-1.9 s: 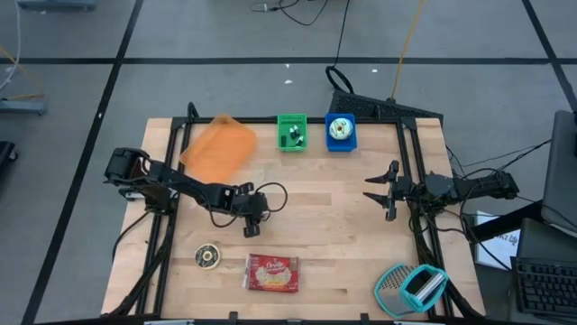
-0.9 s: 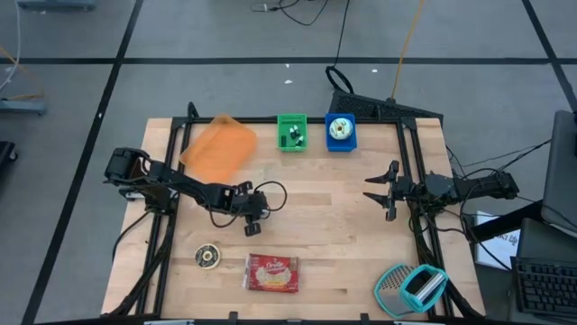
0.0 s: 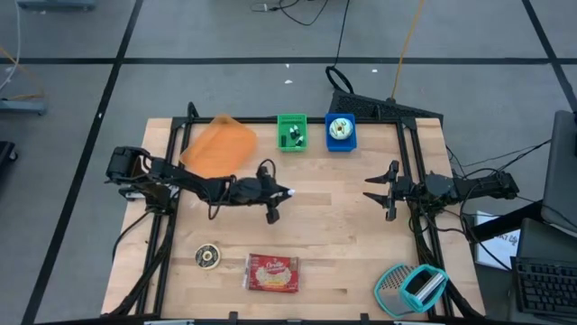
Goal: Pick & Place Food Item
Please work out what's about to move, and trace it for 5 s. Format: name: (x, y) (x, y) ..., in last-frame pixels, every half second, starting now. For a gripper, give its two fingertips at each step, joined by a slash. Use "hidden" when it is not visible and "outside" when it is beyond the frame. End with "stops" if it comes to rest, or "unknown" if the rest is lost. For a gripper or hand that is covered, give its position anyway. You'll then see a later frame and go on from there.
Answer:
small dark bottle with white cap: (288, 192) (292, 185) (288, 164) (281, 144) (287, 140) (292, 137) stops
robot's left gripper: (290, 190)/(292, 195) (295, 182)/(296, 187) (291, 160)/(293, 165) (283, 140)/(286, 144) (285, 125)/(289, 128) (293, 132)/(297, 135) (292, 131)/(296, 134) (291, 131)/(297, 135) (294, 131)/(302, 139) (292, 195)/(293, 205) (282, 245)/(281, 258)

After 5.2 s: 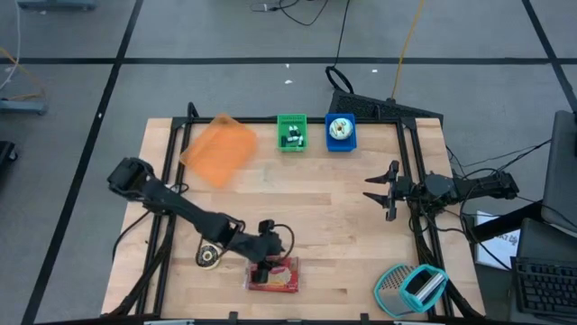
red popcorn packet: (272, 273) (272, 273) (272, 272) (273, 271) (277, 263) (278, 236) (264, 203) (235, 159) (219, 148) (224, 154) (224, 155)
red popcorn packet: hidden hidden hidden hidden (277, 266) (283, 252) stops
robot's left gripper: (286, 251)/(285, 264) (294, 253)/(293, 265) (293, 257)/(292, 269) (296, 261)/(295, 265) (300, 254)/(300, 255) (296, 231)/(296, 231) (273, 191)/(273, 192) (234, 134)/(235, 134) (223, 127)/(224, 128) (231, 135)/(232, 136) (229, 133)/(234, 137)

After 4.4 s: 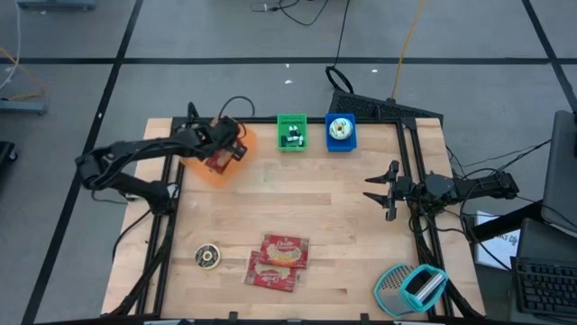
robot's left gripper: (231, 134)/(232, 135) (230, 134)/(233, 137) (233, 125)/(242, 133) (267, 163)/(270, 171) (271, 212)/(272, 223) (270, 243)/(275, 249) (267, 238)/(273, 244) (250, 234)/(259, 238) (259, 236)/(267, 241) (261, 242)/(269, 247) (264, 241)/(271, 246)

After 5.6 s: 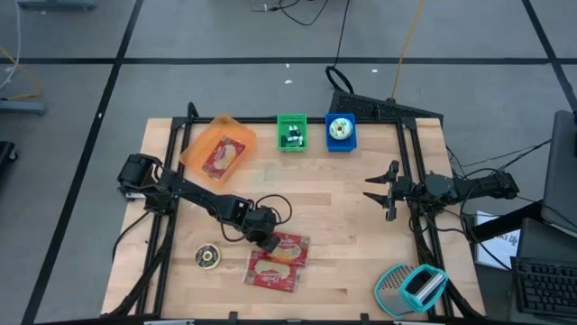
red popcorn packet: (285, 249) (292, 241) (302, 225) (312, 204) (316, 199) (315, 194) (302, 177) (283, 165) (274, 170) (261, 160) (248, 150)
robot's left gripper: (266, 242)/(269, 244) (277, 238)/(277, 239) (290, 221)/(290, 221) (298, 202)/(298, 202) (301, 198)/(301, 199) (301, 199)/(301, 199) (287, 179)/(287, 179) (272, 167)/(272, 167) (266, 171)/(267, 171) (278, 199)/(278, 200) (247, 164)/(247, 164)

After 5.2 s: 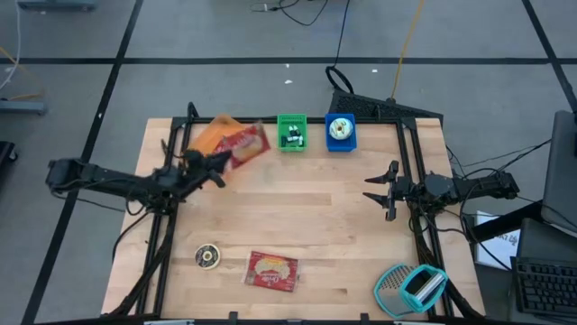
red popcorn packet: (243, 146) (216, 142) (216, 149) (216, 151) (217, 153) (217, 154) (217, 154) (218, 155) (222, 156) stops
robot's left gripper: (232, 150)/(232, 150) (212, 143)/(212, 143) (212, 150)/(212, 150) (211, 150)/(211, 150) (212, 152)/(213, 152) (211, 152)/(212, 152) (209, 152)/(213, 150) (210, 148)/(216, 146) (219, 148)/(224, 149) (233, 159)/(234, 164) (243, 183)/(239, 193)

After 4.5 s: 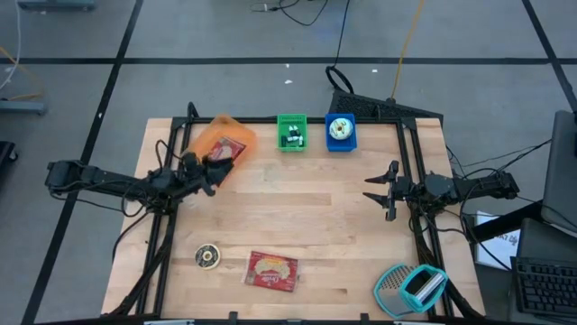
red popcorn packet: (271, 272) (271, 272) (271, 272) (271, 272) (273, 268) (282, 247) (284, 239) stops
robot's left gripper: (233, 159)/(234, 164) (243, 183)/(239, 193) (283, 242)/(279, 257) (269, 268)/(266, 282) (267, 263)/(265, 276) (276, 238)/(278, 250) (270, 242)/(274, 254) (266, 245)/(269, 257) (267, 244)/(270, 257) (268, 245)/(269, 253) (268, 248)/(269, 251)

